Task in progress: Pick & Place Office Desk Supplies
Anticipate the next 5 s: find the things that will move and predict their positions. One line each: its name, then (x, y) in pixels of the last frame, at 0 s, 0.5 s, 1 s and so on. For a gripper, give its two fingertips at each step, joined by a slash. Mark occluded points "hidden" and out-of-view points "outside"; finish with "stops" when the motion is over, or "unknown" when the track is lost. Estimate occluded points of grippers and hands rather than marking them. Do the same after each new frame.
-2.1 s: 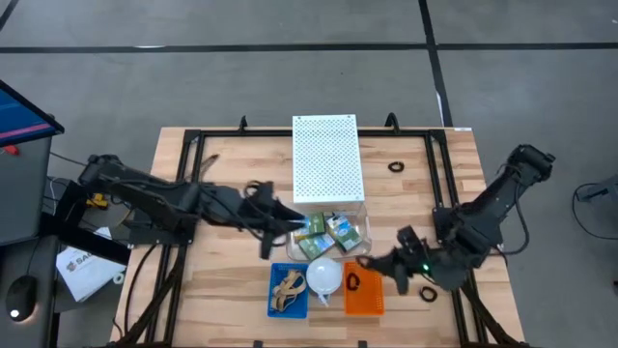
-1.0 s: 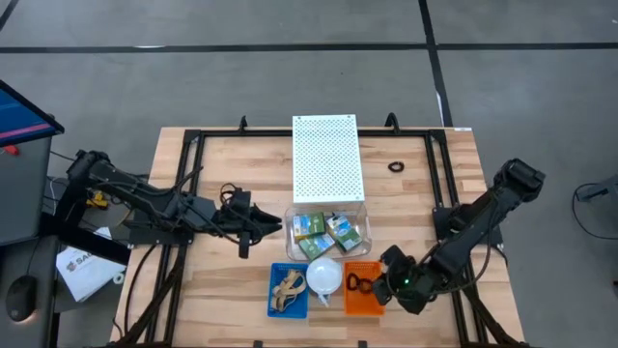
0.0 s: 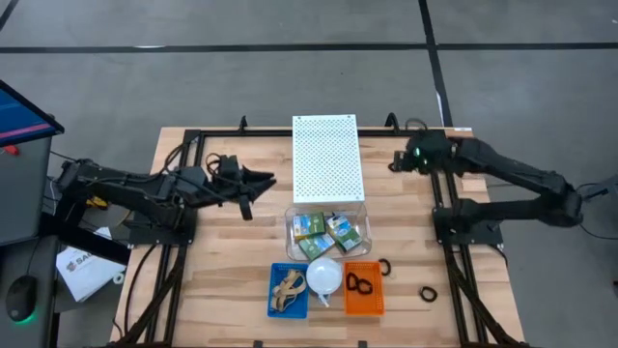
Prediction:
black hair tie: (396, 166) (396, 166) (396, 166) (396, 166) (391, 170) (387, 190) hidden hidden hidden hidden (367, 275)
robot's left gripper: (275, 176)/(276, 180) (272, 163)/(274, 168) (272, 160)/(274, 165) (271, 159)/(273, 163) (272, 164)/(273, 168) (272, 165)/(274, 170) (272, 166)/(274, 170) (273, 170)/(275, 174) stops
robot's right gripper: (404, 163)/(415, 164) (400, 154)/(412, 154) (395, 166)/(407, 166) (399, 168)/(405, 168) (393, 173)/(394, 173) (394, 187)/(394, 187) (381, 236)/(381, 236) (381, 285)/(381, 285) (374, 280)/(374, 280) (370, 271)/(382, 270) (389, 265)/(398, 265)

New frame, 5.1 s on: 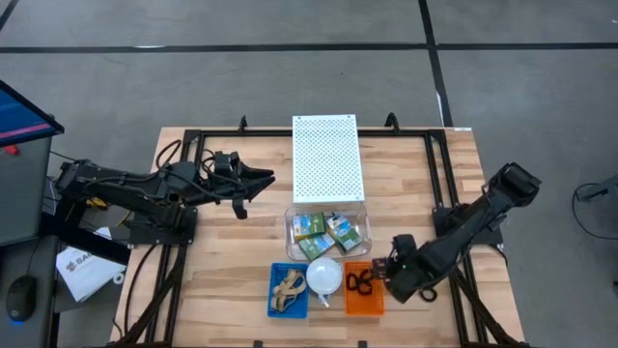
black hair tie: (383, 267) (383, 267) (383, 267) (381, 274) (379, 284) (376, 291) (371, 292) stops
robot's right gripper: (388, 268)/(397, 268) (388, 276)/(397, 275) (390, 277)/(398, 277) (391, 276)/(391, 276) (392, 280)/(392, 280) (374, 302)/(374, 302) (371, 292)/(376, 290) (396, 293)/(407, 291) (411, 290)/(422, 288) (419, 292)/(430, 289) (420, 291)/(427, 290)

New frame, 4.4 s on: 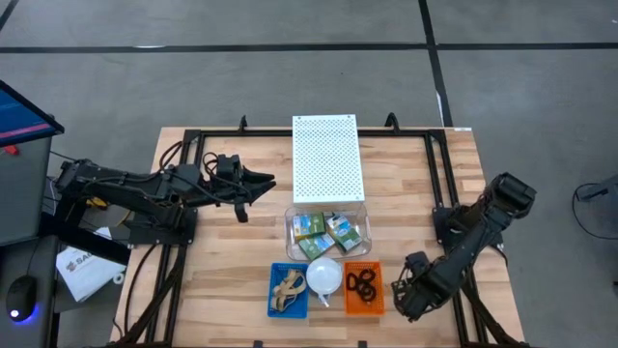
robot's left gripper: (275, 177)/(276, 182) (275, 176)/(276, 181) (274, 174)/(275, 179) (275, 174)/(275, 179) (275, 180)/(276, 185) (275, 183)/(276, 188) (254, 178)/(255, 184) (232, 184)/(232, 189) (241, 196)/(241, 200) (242, 206)/(242, 211) (244, 205)/(243, 210)
robot's right gripper: (417, 289)/(429, 286) (419, 291)/(428, 289) (410, 291)/(410, 291) (372, 291)/(372, 291) (362, 293)/(362, 293) (357, 289)/(366, 285) (376, 275)/(386, 273) (384, 274)/(394, 271) (386, 281)/(395, 279) (382, 281)/(392, 277) (369, 266)/(377, 260)

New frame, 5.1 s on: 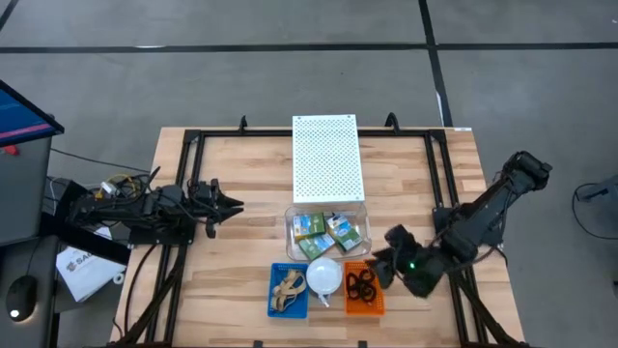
robot's left gripper: (244, 205)/(244, 209) (246, 206)/(246, 211) (247, 208)/(247, 212) (247, 208)/(247, 213) (247, 208)/(247, 213) (247, 208)/(247, 213) (247, 208)/(247, 213) (246, 200)/(246, 204) (233, 189)/(229, 191) (231, 194)/(227, 196) (232, 203)/(228, 205)
robot's right gripper: (366, 262)/(373, 255) (373, 231)/(373, 218) (389, 227)/(386, 214) (391, 216)/(389, 204) (390, 217)/(389, 205) (404, 213)/(401, 201) (406, 195)/(407, 185) (386, 223)/(394, 220) (370, 228)/(379, 227) (357, 236)/(367, 232) (378, 269)/(389, 268)

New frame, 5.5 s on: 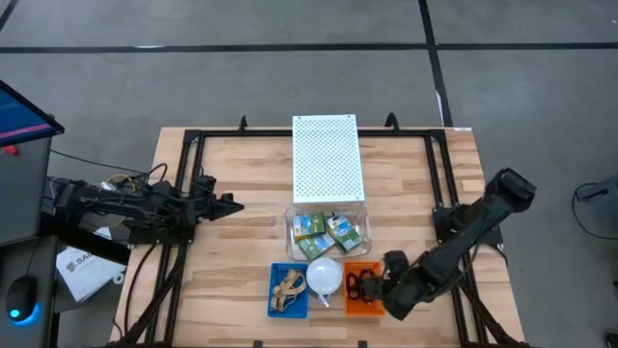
orange plastic basket: (364, 288) (364, 288) (363, 288) (380, 291) (378, 237) (357, 162) (344, 119) (334, 120) (335, 122) (337, 124) (338, 127)
black hair tie: (364, 287) (364, 287) (363, 287) (381, 290) (377, 237) (356, 165) (344, 127) (335, 127) (336, 129) stops
black hair tie: (367, 275) (367, 275) (366, 276) (383, 277) (377, 222) (358, 155) (345, 117) (338, 118) (339, 120) stops
black hair tie: (368, 293) (368, 293) hidden hidden (382, 245) (363, 173) (350, 132) (340, 131) (341, 133) stops
black hair tie: (354, 292) (354, 292) (354, 292) (377, 302) (370, 251) (351, 179) (337, 136) (327, 132) (329, 134) stops
black hair tie: (352, 281) (352, 281) (352, 281) (370, 285) (362, 231) (344, 161) (331, 124) (323, 123) (325, 125) stops
robot's right gripper: (377, 292)/(389, 291) (375, 291)/(387, 290) (375, 288)/(380, 288) (398, 290)/(398, 290) (389, 233)/(389, 233) (369, 162)/(369, 162) (355, 123)/(355, 123) (348, 123)/(348, 123) (354, 125)/(354, 125) (352, 129)/(352, 129) (351, 129)/(351, 129)

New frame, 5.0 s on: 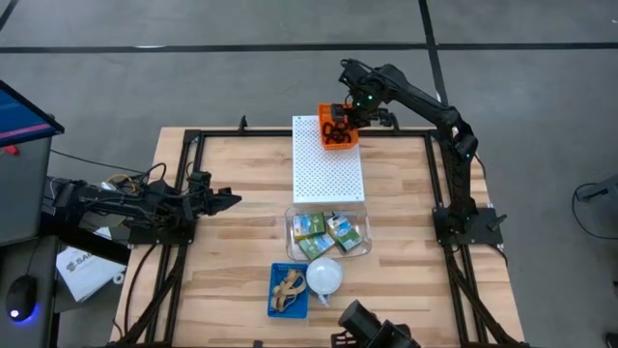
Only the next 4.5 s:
robot's left gripper: (242, 199)/(239, 200) (242, 199)/(239, 200) (242, 199)/(239, 201) (242, 199)/(239, 200) (242, 202)/(238, 203) (242, 201)/(238, 203) (242, 202)/(238, 203) (242, 201)/(238, 203) (242, 201)/(238, 203) (235, 245)/(231, 245)
robot's right gripper: (351, 129)/(351, 129) (350, 130)/(350, 130) (349, 130)/(352, 130) (352, 126)/(357, 126) (354, 122)/(359, 122) (357, 127)/(363, 126) (356, 129)/(361, 129) (358, 132)/(363, 131) (356, 128)/(362, 128) (363, 108)/(367, 107)

